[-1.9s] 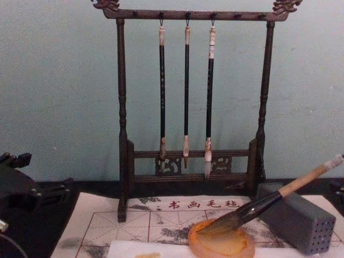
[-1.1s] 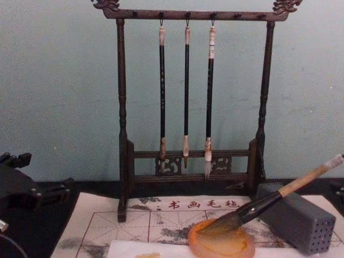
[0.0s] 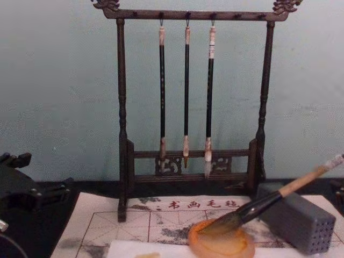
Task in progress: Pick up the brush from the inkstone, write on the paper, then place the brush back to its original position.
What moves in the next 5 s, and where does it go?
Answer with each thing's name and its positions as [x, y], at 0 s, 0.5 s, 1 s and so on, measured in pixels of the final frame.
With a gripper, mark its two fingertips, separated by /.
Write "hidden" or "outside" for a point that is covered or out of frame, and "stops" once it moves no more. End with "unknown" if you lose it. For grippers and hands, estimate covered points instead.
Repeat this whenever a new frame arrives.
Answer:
robot's right gripper: [334, 183]/outside [334, 184]/outside [333, 184]/outside [328, 177]/outside [320, 167]/outside [309, 159]/[338, 190] [294, 156]/[320, 188] [288, 151]/[313, 183] [288, 149]/[312, 181] [286, 151]/[309, 184] [284, 152]/[308, 184]

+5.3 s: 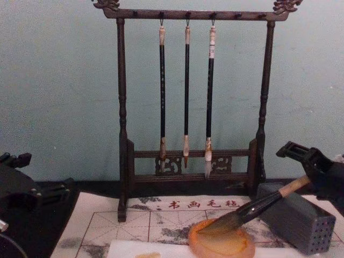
large calligraphy brush with wooden handle: [271, 198] [271, 198] [272, 199] [276, 203] [278, 204] [276, 198] [276, 185] [276, 171] [284, 169] [292, 165] [294, 154]
robot's right gripper: [284, 152]/[308, 184] [287, 157]/[303, 179] [293, 165]/[299, 172] [296, 168]/[298, 170] [297, 168]/[298, 170] [296, 163]/[297, 165] [292, 141]/[293, 142] [292, 125]/[293, 127] [299, 123]/[300, 124] [307, 118]/[308, 119] [310, 102]/[311, 103]

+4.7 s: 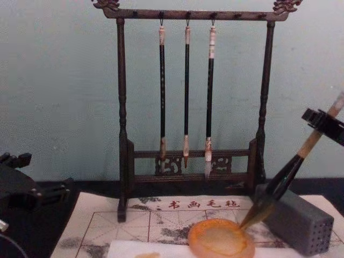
large calligraphy brush with wooden handle: [294, 162] [295, 149] [295, 161] [292, 186] [280, 199] [271, 201] [268, 204] [271, 206] [281, 207] [289, 207] [296, 207]
robot's right gripper: [310, 113]/[311, 114] [307, 92]/[308, 93] [296, 90]/[297, 91] [282, 113]/[284, 112] [267, 127]/[268, 127] [257, 131]/[259, 131] [253, 136]/[254, 135] [254, 139]/[256, 139] [264, 139]/[266, 138] [274, 140]/[275, 140] [280, 138]/[281, 138]

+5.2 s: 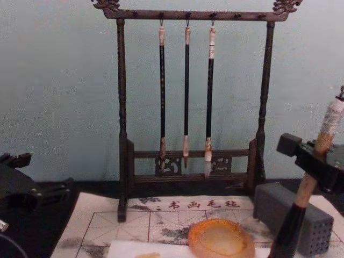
large calligraphy brush with wooden handle: [299, 207] [305, 204] [306, 174] [299, 153] [288, 146] [279, 163] [275, 175] [275, 186] [271, 190] [269, 190] [268, 192]
robot's right gripper: [282, 139]/[284, 138] [289, 136]/[290, 135] [298, 110]/[299, 110] [304, 76]/[306, 77] [294, 95]/[296, 96] [293, 122]/[294, 123] [296, 139]/[297, 141] [297, 151]/[298, 152] [295, 156]/[296, 158] [292, 156]/[293, 157] [293, 160]/[294, 162]

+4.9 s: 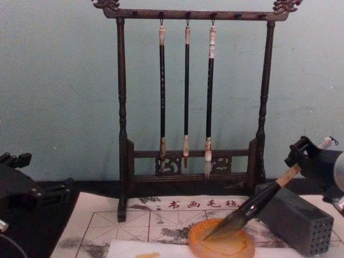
robot's right gripper: [293, 159]/[294, 161] [293, 162]/[294, 164] [293, 162]/[294, 164] [287, 156]/[297, 169] [282, 149]/[302, 177] [281, 146]/[305, 180] [294, 149]/[318, 185] [315, 154]/[343, 188] [309, 160]/outside [298, 188]/[338, 186] [290, 210]/[330, 195]

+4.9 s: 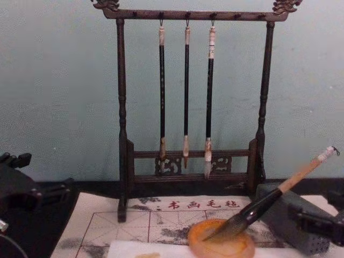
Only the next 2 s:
robot's right gripper: [292, 207]/[331, 194] [288, 214]/[327, 197] stops

